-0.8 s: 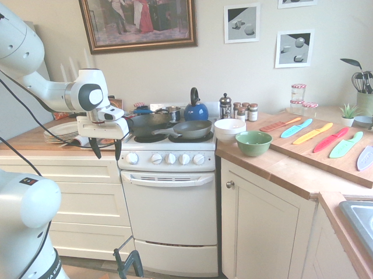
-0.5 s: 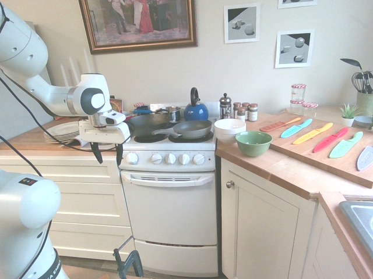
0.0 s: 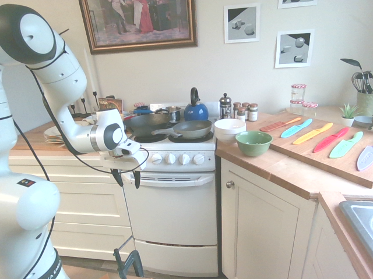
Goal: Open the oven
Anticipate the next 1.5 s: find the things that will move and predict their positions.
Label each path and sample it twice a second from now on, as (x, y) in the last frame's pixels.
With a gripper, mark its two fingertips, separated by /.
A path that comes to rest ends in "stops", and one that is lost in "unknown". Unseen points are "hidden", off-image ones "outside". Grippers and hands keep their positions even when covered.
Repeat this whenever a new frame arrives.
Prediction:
robot gripper: (122, 187)/(138, 188) (128, 188)/(144, 189) (135, 189)/(151, 190) (141, 191)/(157, 191)

